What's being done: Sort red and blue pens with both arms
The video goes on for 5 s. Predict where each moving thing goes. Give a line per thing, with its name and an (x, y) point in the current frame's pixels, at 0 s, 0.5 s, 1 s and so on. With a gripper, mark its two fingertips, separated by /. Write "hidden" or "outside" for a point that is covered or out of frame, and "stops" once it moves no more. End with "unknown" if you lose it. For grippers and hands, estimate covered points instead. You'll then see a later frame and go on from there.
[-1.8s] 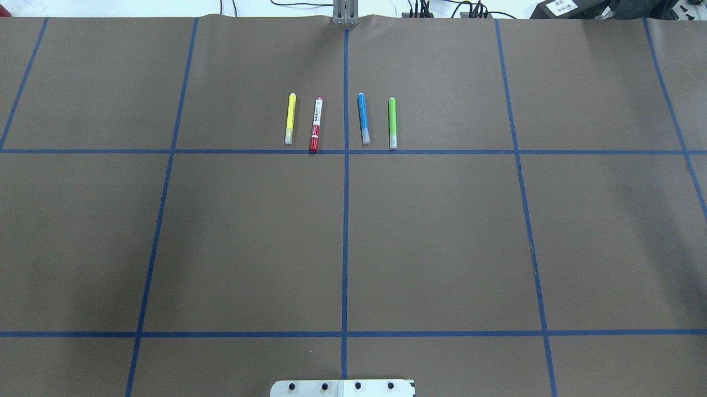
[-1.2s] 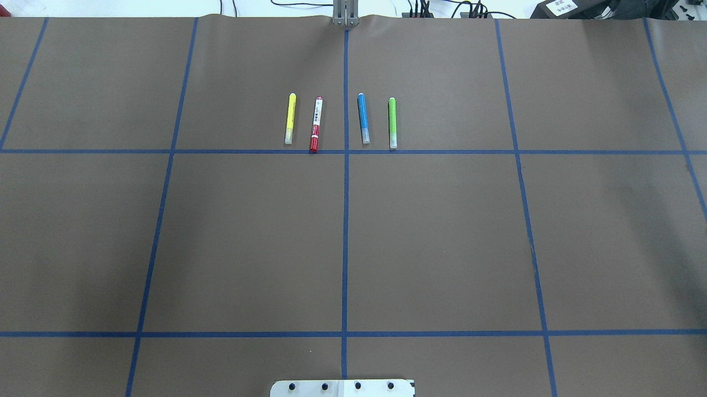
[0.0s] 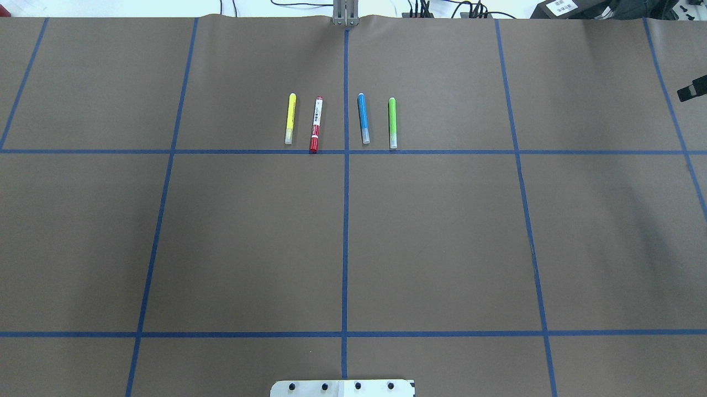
robot's left gripper: outside outside/(30, 92) (120, 85)/(156, 92) (241, 94)/(280, 92) (292, 107)/(330, 106) (304, 117)/(339, 117) (311, 121)/(332, 122) (313, 126)/(333, 127) (314, 131)/(333, 132) stops
robot's right gripper: (681, 97)/outside (633, 102)/(670, 94) (594, 109)/(632, 103) stops

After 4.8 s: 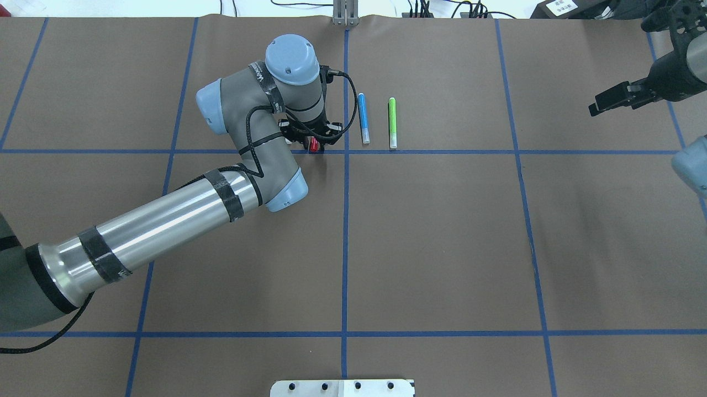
red and white marker: (316, 125) (316, 125) (321, 117) (303, 108) (260, 103) (216, 97) (192, 94) hidden hidden hidden hidden
robot's left gripper: (314, 132)/(329, 133) (315, 133)/(326, 134) (319, 130)/(327, 130) (324, 121)/(332, 122) (281, 122)/(289, 124) (166, 119)/(174, 124) (14, 109)/(23, 117) outside outside outside outside

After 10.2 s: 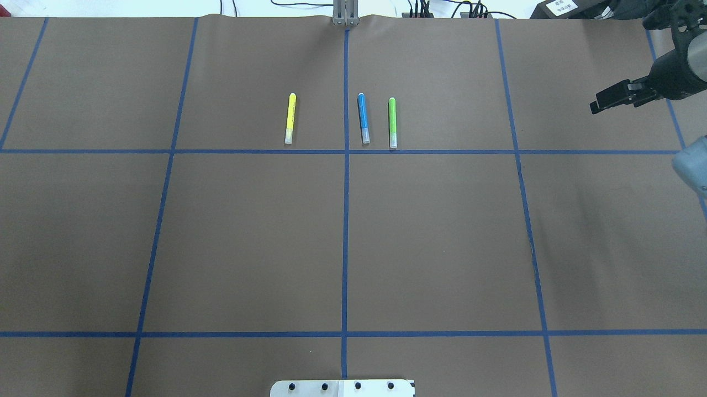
robot's right gripper: (593, 109)/(632, 102) (592, 108)/(631, 103) (588, 106)/(627, 102) (552, 103)/(591, 100) (487, 101)/(526, 98) (429, 107)/(469, 101) (387, 102)/(426, 96) (360, 97)/(400, 92) (353, 120)/(390, 113) (349, 133)/(378, 128) (352, 136)/(375, 133)

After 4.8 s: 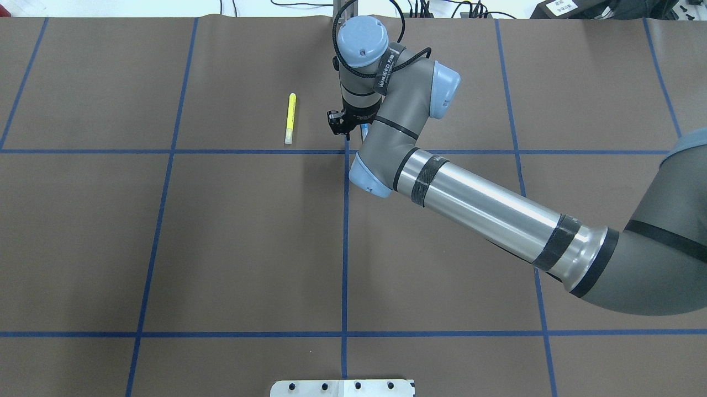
blue pen: (363, 118) (363, 118) (363, 118) (363, 118) (362, 117) (363, 100) (387, 81) (449, 72) (537, 71) (636, 94) (704, 109)
robot's right gripper: (350, 136)/(377, 132) (356, 135)/(376, 134) (359, 135)/(374, 134) (361, 136)/(370, 135) (361, 136)/(368, 135) (354, 118)/(361, 118) (388, 104)/(396, 105) (474, 94)/(482, 94) (561, 103)/(568, 103) (655, 130)/(663, 129) outside

